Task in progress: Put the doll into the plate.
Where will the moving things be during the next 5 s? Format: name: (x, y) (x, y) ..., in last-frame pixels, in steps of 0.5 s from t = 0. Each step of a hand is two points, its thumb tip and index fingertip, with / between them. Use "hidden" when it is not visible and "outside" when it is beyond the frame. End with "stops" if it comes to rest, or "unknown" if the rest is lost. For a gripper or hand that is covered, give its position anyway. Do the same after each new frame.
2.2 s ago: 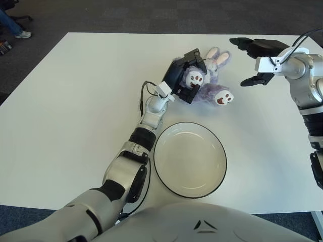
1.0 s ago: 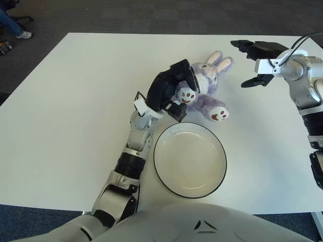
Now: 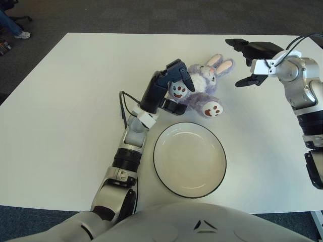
purple plush bunny doll: (197, 87) (198, 88) (198, 90) (198, 90) (199, 91) (200, 90) (200, 90) (201, 90) stops
left robot hand: (186, 107)/(194, 91) (185, 109)/(195, 94) (185, 111)/(196, 97) (185, 115)/(195, 99) (187, 115)/(198, 99) (187, 116)/(199, 100) (189, 117)/(201, 101) (190, 116)/(202, 101) (189, 113)/(200, 97) (187, 111)/(199, 96) (186, 108)/(198, 93)
right robot hand: (236, 85)/(225, 40) (227, 85)/(217, 44) (219, 85)/(209, 48) (215, 87)/(204, 52) (209, 87)/(196, 53) (207, 90)/(193, 56) (208, 93)/(191, 60) (209, 95)/(191, 65) (209, 95)/(193, 68) (208, 94)/(195, 69) (208, 94)/(197, 72)

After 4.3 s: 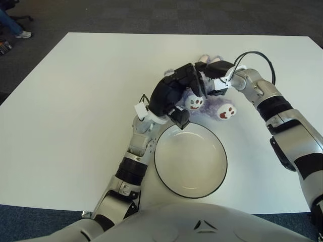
purple plush bunny doll: (202, 90) (203, 90) (203, 91) (203, 91) (204, 91) (205, 91) (206, 91) (207, 91) (208, 91) (209, 89) (211, 88)
left robot hand: (187, 112)/(199, 97) (186, 109)/(198, 94) (185, 106)/(197, 91) (186, 106)/(198, 90) (188, 104)/(199, 88) (188, 102)/(200, 87) (187, 101)/(201, 76) (185, 100)/(202, 63) (183, 99)/(200, 52) (180, 96)/(186, 49) (176, 93)/(173, 46)
right robot hand: (208, 94)/(194, 68) (208, 94)/(197, 71) (208, 94)/(199, 73) (208, 94)/(199, 72) (209, 93)/(202, 70) (210, 93)/(204, 69) (212, 93)/(205, 69) (213, 93)/(207, 69) (215, 92)/(209, 68) (217, 90)/(213, 65) (220, 89)/(217, 63)

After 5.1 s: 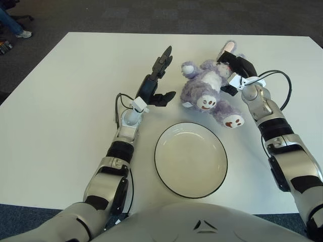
purple plush bunny doll: (211, 88) (214, 85) (217, 82) (220, 80) (217, 86) (214, 92) (211, 98) (207, 106) (205, 123) (203, 134) (201, 142)
left robot hand: (175, 92)/(171, 46) (174, 88)/(168, 47) (172, 85)/(166, 48) (171, 81)/(163, 49) (170, 80)/(164, 52) (168, 79)/(164, 54) (167, 78)/(164, 56) (167, 77)/(164, 56) (168, 78)/(164, 56) stops
right robot hand: (221, 88)/(218, 62) (224, 85)/(222, 57) (228, 82)/(226, 52) (232, 79)/(230, 47) (229, 83)/(224, 50) (227, 87)/(219, 53) (224, 92)/(214, 57) (221, 97)/(207, 63) (218, 107)/(199, 71) (214, 115)/(193, 79) (213, 121)/(191, 85)

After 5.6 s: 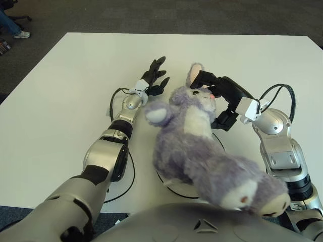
purple plush bunny doll: (198, 147) (177, 127) (171, 115) (166, 115) stops
right robot hand: (211, 126)/(190, 88) (202, 118)/(190, 83) (210, 116)/(192, 80) (218, 111)/(197, 77) (237, 101)/(213, 67) (241, 97)/(223, 60) (241, 94)/(230, 54) (229, 102)/(216, 57) (222, 109)/(207, 62) (214, 113)/(199, 66) (206, 116)/(191, 70)

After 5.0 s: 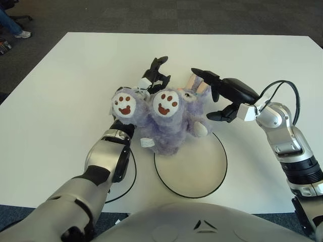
left robot hand: (170, 75)/(168, 57) (171, 75)/(167, 55) (171, 75)/(168, 55) (171, 75)/(168, 56) (170, 75)/(168, 58) (170, 77)/(169, 62) (170, 76)/(171, 63) stops
right robot hand: (206, 116)/(191, 70) (202, 117)/(185, 72) (203, 119)/(181, 78) (202, 119)/(184, 76) (202, 116)/(189, 72) (207, 115)/(196, 68) (208, 111)/(201, 58) (208, 112)/(200, 59) (207, 115)/(198, 63) (204, 117)/(192, 68) (202, 118)/(190, 71)

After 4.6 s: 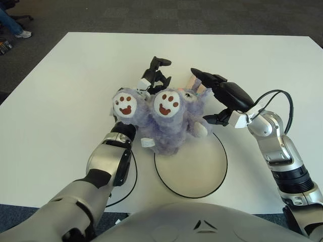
purple plush bunny doll: (168, 115) (168, 115) (169, 116) (170, 117) (171, 117) (171, 116) (173, 115) (176, 114) (178, 114) (179, 113) (181, 114)
left robot hand: (171, 77)/(171, 63) (173, 77)/(172, 62) (173, 78)/(173, 60) (172, 77)/(173, 59) (173, 74)/(172, 59) (172, 72)/(173, 63) (171, 70)/(172, 63) (169, 69)/(170, 64) (168, 68)/(169, 64) (167, 69)/(168, 65) (166, 70)/(168, 67)
right robot hand: (203, 117)/(191, 69) (202, 118)/(190, 71) (202, 119)/(187, 74) (202, 120)/(184, 78) (204, 121)/(182, 82) (203, 120)/(179, 84) (202, 119)/(180, 86) (202, 117)/(183, 86) (203, 115)/(188, 86) (204, 115)/(193, 84) (206, 118)/(199, 82)

